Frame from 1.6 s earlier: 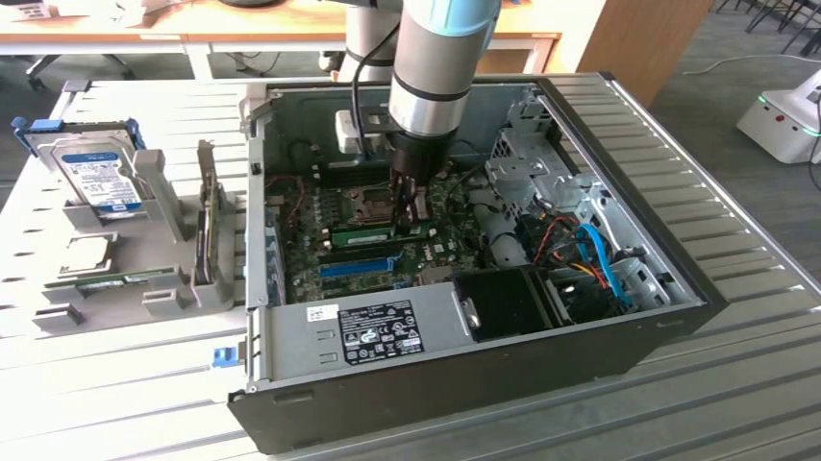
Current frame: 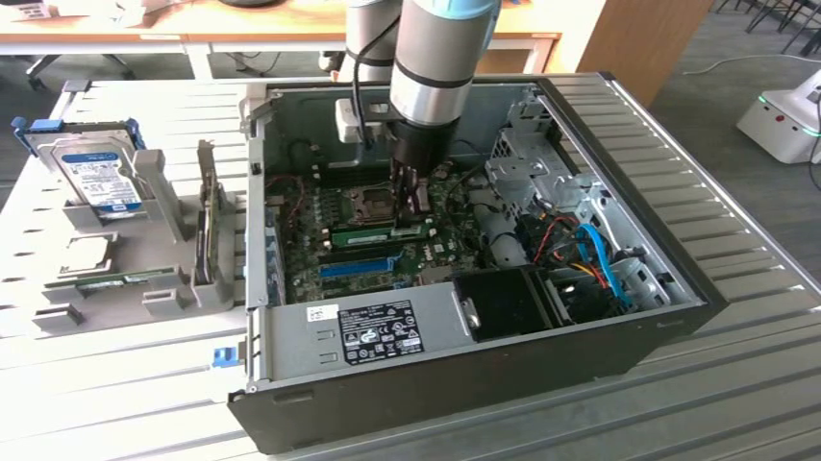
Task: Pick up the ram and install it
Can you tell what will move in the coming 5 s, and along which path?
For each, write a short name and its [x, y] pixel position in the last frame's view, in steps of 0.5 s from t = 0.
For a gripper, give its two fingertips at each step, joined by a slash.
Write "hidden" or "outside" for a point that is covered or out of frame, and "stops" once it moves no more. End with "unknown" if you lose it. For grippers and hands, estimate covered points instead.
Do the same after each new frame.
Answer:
black gripper: [404, 228]/[396, 222] [405, 222]/[397, 216] [406, 216]/[397, 211] [407, 210]/[398, 205] [409, 203]/[399, 199] [410, 196]/[400, 193] [411, 190]/[401, 187] [412, 183]/[402, 181] [413, 179]/[402, 177] stops

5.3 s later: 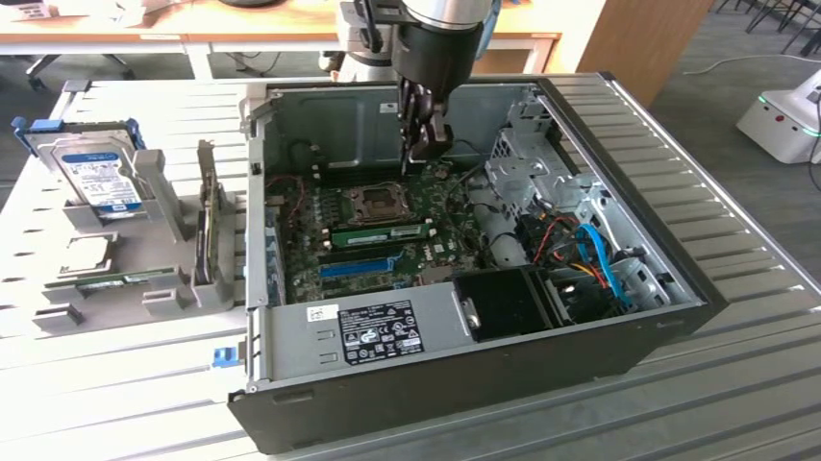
black gripper: [414, 174]/[404, 173] [414, 174]/[404, 173] [413, 173]/[405, 171] [412, 170]/[407, 169] [412, 170]/[407, 169] [412, 170]/[407, 169] [415, 170]/[410, 169] [421, 170]/[416, 169] [429, 169]/[424, 168] [434, 169]/[429, 168] [439, 169]/[434, 168]

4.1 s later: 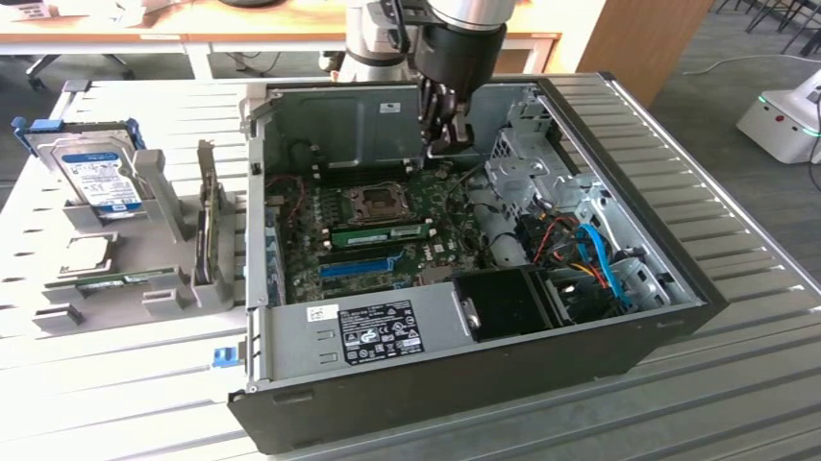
black gripper: [431, 169]/[426, 168] [435, 169]/[430, 168] [440, 169]/[434, 168] [441, 171]/[436, 169] [441, 175]/[436, 174] [440, 180]/[435, 179] [438, 185]/[433, 183] [436, 189]/[431, 186] [435, 193]/[430, 191] [434, 198]/[430, 196] [433, 203]/[429, 201]

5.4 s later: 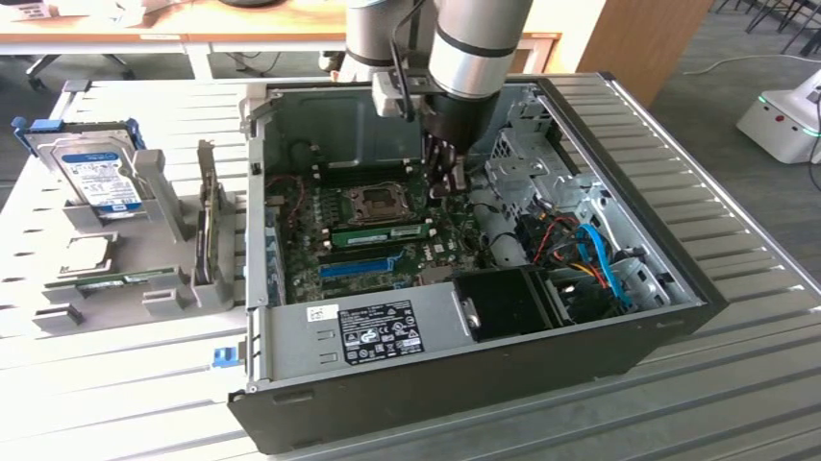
black gripper: [432, 206]/[428, 204] [432, 207]/[428, 204] [432, 209]/[428, 206] [432, 211]/[428, 209] [431, 214]/[427, 211] [431, 216]/[427, 214] stops

